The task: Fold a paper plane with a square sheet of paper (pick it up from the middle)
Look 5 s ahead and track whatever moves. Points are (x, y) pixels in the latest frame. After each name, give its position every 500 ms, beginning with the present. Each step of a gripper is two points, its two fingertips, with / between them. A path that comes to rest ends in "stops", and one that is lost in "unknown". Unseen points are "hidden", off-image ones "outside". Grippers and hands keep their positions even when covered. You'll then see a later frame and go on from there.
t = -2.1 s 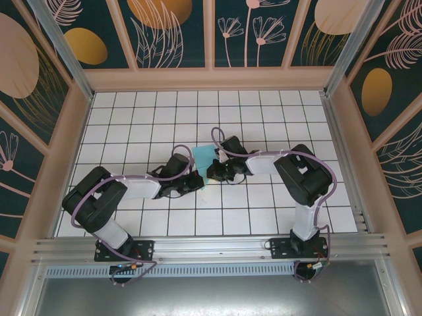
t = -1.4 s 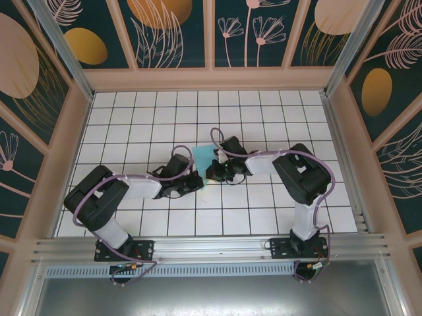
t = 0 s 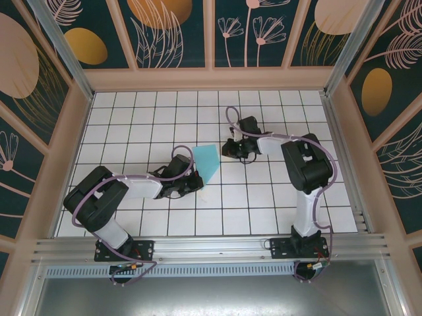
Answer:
turquoise folded paper: (205, 163) (205, 163) (205, 163) (205, 164) (211, 167) (212, 167) (212, 167) (212, 167) (212, 167) (218, 164) (223, 161)
robot's left gripper: (201, 185)/(201, 184) (200, 185)/(200, 184) (199, 184)/(199, 184) (197, 181)/(198, 181) (201, 172)/(204, 172) (209, 175)/(211, 175) (206, 174)/(207, 174) (204, 173)/(205, 173) (204, 173)/(204, 173) (201, 174)/(204, 173) (203, 163)/(215, 164)
robot's right gripper: (223, 153)/(223, 153) (206, 174)/(206, 174) (225, 158)/(225, 158) (208, 155)/(210, 155) (216, 160)/(218, 161) (227, 153)/(235, 158) (227, 162)/(235, 169) (220, 167)/(227, 173) (215, 167)/(219, 170) (216, 169)/(216, 169) (225, 161)/(225, 161)

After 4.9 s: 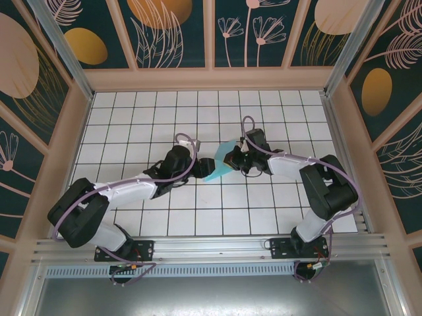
turquoise folded paper: (223, 161) (223, 162) (223, 162) (223, 163) (223, 163) (223, 162) (227, 165) (230, 168) stops
robot's left gripper: (203, 162)/(214, 163) (204, 163)/(215, 169) (209, 168)/(217, 175) (211, 170)/(215, 174) (213, 172)/(217, 175) (217, 171)/(219, 173) (220, 173)/(220, 174) (224, 175)/(225, 175) stops
robot's right gripper: (224, 162)/(224, 162) (224, 159)/(224, 159) (223, 161)/(223, 161) (222, 161)/(223, 162) (223, 163)/(223, 164) (222, 164)/(224, 165) (229, 151)/(236, 158) (233, 161)/(240, 166) (232, 165)/(238, 169) (229, 167)/(235, 170) (228, 165)/(234, 169)

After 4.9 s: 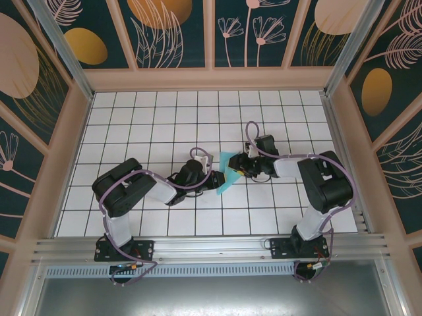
robot's right gripper: (228, 165)/(234, 169) (228, 165)/(234, 169) (227, 160)/(235, 166) (228, 161)/(236, 168) (233, 167)/(233, 167) (234, 166)/(234, 166) (233, 164)/(234, 166) (232, 158)/(238, 166) (238, 157)/(245, 163) (232, 167)/(238, 171) (228, 167)/(234, 171)

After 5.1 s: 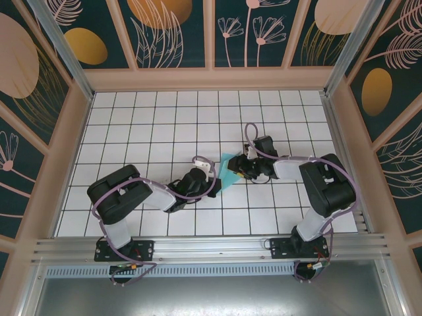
robot's right gripper: (227, 167)/(234, 171) (226, 167)/(233, 171) (225, 167)/(232, 171) (223, 167)/(232, 171) (223, 167)/(232, 171) (222, 167)/(232, 171) (223, 167)/(231, 171) (224, 168)/(231, 171) (224, 168)/(231, 171) (223, 166)/(230, 168) (224, 157)/(226, 157)

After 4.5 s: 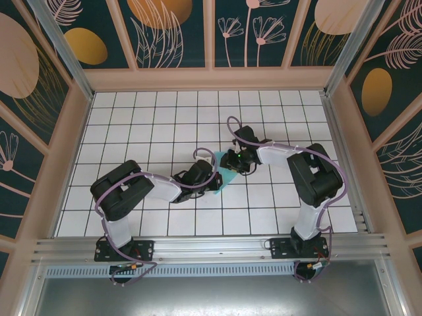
robot's left gripper: (220, 179)/(221, 179) (219, 185)/(219, 185) (218, 187)/(218, 187) (218, 187)/(218, 187) (215, 185)/(215, 185) (218, 180)/(218, 180) (217, 186)/(218, 186) stops
robot's right gripper: (223, 166)/(230, 168) (224, 157)/(226, 158) (218, 173)/(220, 173) (220, 174)/(221, 174) (221, 175)/(221, 175) (221, 175)/(221, 175) (221, 175)/(221, 175) (220, 173)/(220, 173) (221, 176)/(221, 176) (235, 158)/(235, 158) (232, 154)/(232, 154)

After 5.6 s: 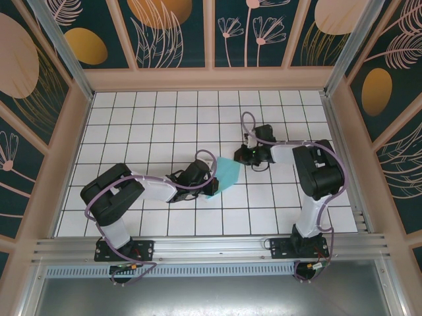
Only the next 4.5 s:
robot's left gripper: (216, 185)/(217, 185) (216, 185)/(217, 185) (217, 185)/(218, 185) (222, 180)/(225, 179) (217, 188)/(220, 187) (216, 190)/(218, 190) (217, 187)/(219, 186) (217, 189)/(219, 188) (217, 191)/(219, 190) (217, 192)/(217, 192)
robot's right gripper: (234, 159)/(234, 159) (225, 164)/(225, 164) (224, 174)/(224, 174) stops

